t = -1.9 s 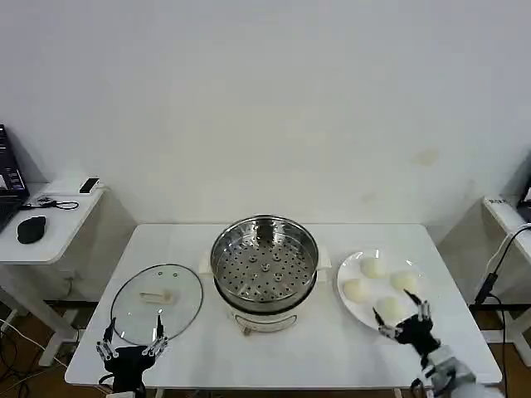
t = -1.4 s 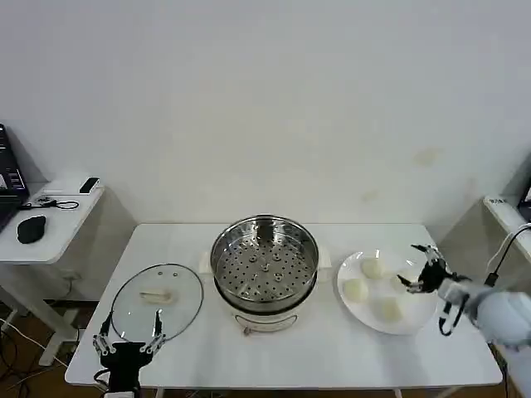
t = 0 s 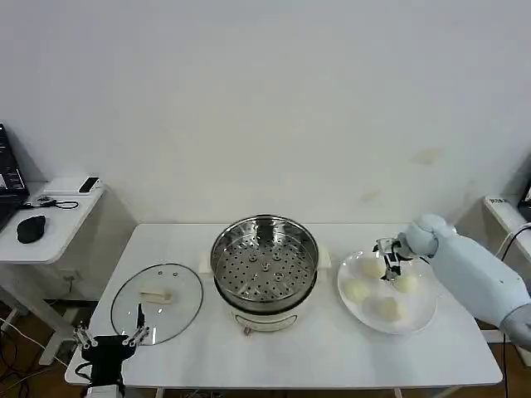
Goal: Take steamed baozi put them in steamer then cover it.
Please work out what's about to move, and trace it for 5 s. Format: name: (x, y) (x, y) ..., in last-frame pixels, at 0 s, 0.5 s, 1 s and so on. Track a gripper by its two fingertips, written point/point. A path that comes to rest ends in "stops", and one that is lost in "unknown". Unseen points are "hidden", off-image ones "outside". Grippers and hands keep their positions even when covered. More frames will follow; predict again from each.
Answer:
white baozi: (373, 266) (373, 266) (376, 260) (339, 248) (302, 236) (265, 224) (259, 236) (259, 241) stops
robot's left gripper: (100, 301)/(141, 300) (99, 300)/(140, 300) (100, 300)/(141, 300) (100, 297)/(141, 297) (94, 295)/(135, 295) (89, 297)/(131, 296) (88, 297)/(130, 295) (89, 296)/(131, 294) (90, 293)/(132, 292) (95, 285)/(137, 285) (92, 288)/(133, 287)
robot's right gripper: (377, 280)/(371, 257) (377, 279)/(372, 262) (379, 272)/(374, 254) (363, 233)/(358, 214) (305, 213)/(296, 194) (272, 235)/(257, 220) (266, 246)/(249, 236) (271, 249)/(248, 237) (276, 237)/(254, 222) (335, 238)/(317, 216) (370, 277)/(357, 251)

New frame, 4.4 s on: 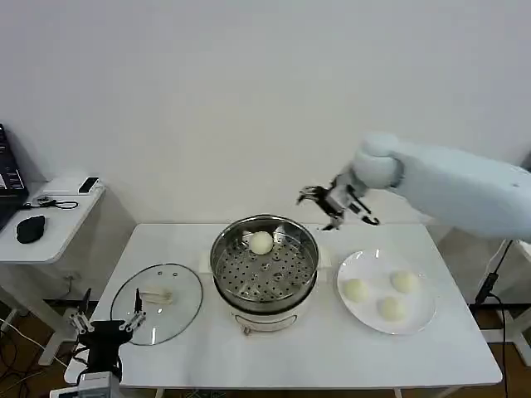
white baozi: (356, 289) (356, 289) (356, 289) (356, 289) (356, 289) (360, 279) (358, 251) (312, 222) (278, 232) (246, 254) (233, 265)
robot's left gripper: (96, 287)/(137, 287) (92, 286)/(134, 286) (89, 288)/(131, 288) (88, 289)/(130, 289) (89, 290)/(130, 289) (90, 289)/(131, 288) (89, 287)/(131, 287) (84, 286)/(127, 285) stops
robot's right gripper: (322, 234)/(303, 213) (367, 268)/(353, 243) (373, 300)/(362, 274) (359, 306)/(350, 282) (356, 304)/(350, 283) (361, 300)/(355, 282) (364, 257)/(358, 238) (312, 229)/(308, 208) (259, 255)/(257, 234) (235, 274)/(235, 254) (232, 280)/(231, 253)

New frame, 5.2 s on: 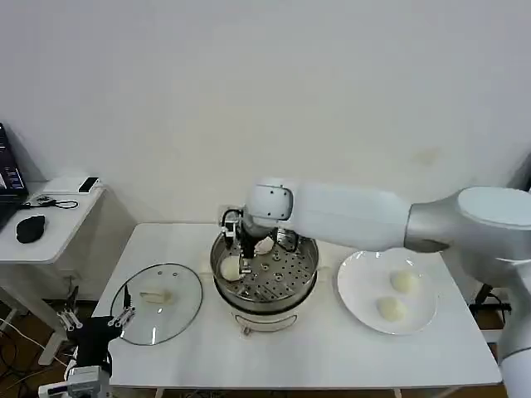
white baozi: (392, 308) (392, 308) (392, 308) (392, 308) (392, 308) (392, 308) (392, 305) (394, 290) (359, 274) (315, 259) (275, 252)
robot's left gripper: (83, 283)/(125, 282) (88, 281)/(131, 281) (94, 283)/(135, 283) (99, 283)/(139, 284) (95, 286)/(135, 287) (93, 288)/(133, 288) (93, 288)/(133, 288) (93, 286)/(133, 286) (91, 284)/(132, 285) (84, 287)/(126, 286) (76, 289)/(119, 287)
robot's right gripper: (235, 272)/(234, 245) (291, 250)/(286, 223) (361, 272)/(354, 245) (406, 314)/(397, 286) (404, 325)/(395, 298) (393, 322)/(386, 301) (393, 323)/(388, 302) (396, 308)/(391, 287) (373, 258)/(368, 237) (317, 237)/(307, 216) (277, 271)/(262, 253)

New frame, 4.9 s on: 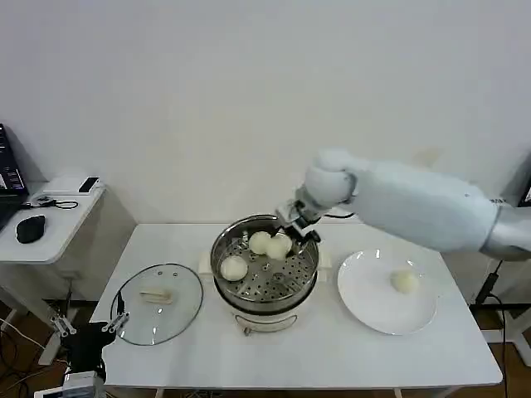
white baozi: (279, 246) (258, 277) (256, 284) stops
robot's left gripper: (76, 289)/(119, 287) (72, 290)/(115, 288) (72, 290)/(115, 288) (73, 290)/(117, 288) (74, 288)/(117, 287) (75, 285)/(118, 284) (86, 283)/(127, 282) (93, 282)/(133, 282) stops
robot's right gripper: (282, 263)/(268, 245) (262, 292)/(244, 277) (263, 300)/(244, 286) (269, 300)/(245, 282) (270, 281)/(248, 261) (303, 250)/(286, 226) (378, 261)/(367, 235) (412, 290)/(403, 265) (411, 292)/(404, 268) (404, 295)/(398, 271) (405, 295)/(400, 274)

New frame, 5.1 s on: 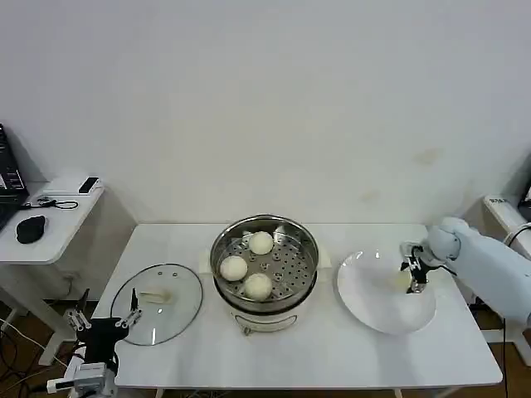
white baozi: (405, 281) (406, 275) (396, 255) (358, 227) (312, 232) (283, 242) (282, 255) (280, 259) stops
robot's left gripper: (93, 286)/(133, 285) (94, 286)/(134, 285) (90, 284)/(130, 283) (83, 281)/(124, 280) (84, 283)/(125, 283) (82, 283)/(123, 283) (81, 284)/(122, 283) (81, 285)/(122, 284) (83, 285)/(124, 284) (87, 286)/(127, 286) (91, 288)/(130, 289)
robot's right gripper: (404, 295)/(400, 274) (408, 290)/(403, 272) (398, 269)/(394, 250) (353, 233)/(350, 212) (296, 235)/(293, 213) (282, 259)/(280, 237) (280, 270)/(278, 249) (280, 268)/(279, 242) (282, 250)/(285, 223) (265, 220)/(280, 194) (304, 208)/(332, 193)

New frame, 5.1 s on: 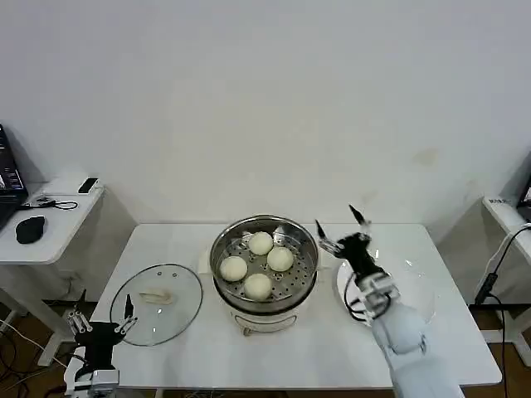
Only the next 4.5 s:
glass lid with cream handle: (157, 304) (157, 304) (157, 304) (157, 304) (157, 304) (157, 304) (154, 302) (152, 300) (135, 295) (124, 276)
robot's left gripper: (92, 288)/(130, 291) (115, 291)/(136, 305) (141, 289)/(150, 305) (149, 283)/(154, 299) (153, 280)/(157, 295) (152, 276)/(156, 292) (157, 284)/(157, 284) (154, 283)/(154, 283) (135, 277)/(135, 277) (117, 255)/(117, 255)
robot's right gripper: (319, 215)/(348, 203) (380, 249)/(413, 244) (404, 264)/(439, 262) (409, 270)/(445, 271) (411, 275)/(447, 276) (410, 277)/(446, 278) (401, 277)/(437, 278) (396, 277)/(430, 277) (388, 286)/(422, 283) (386, 294)/(420, 289)

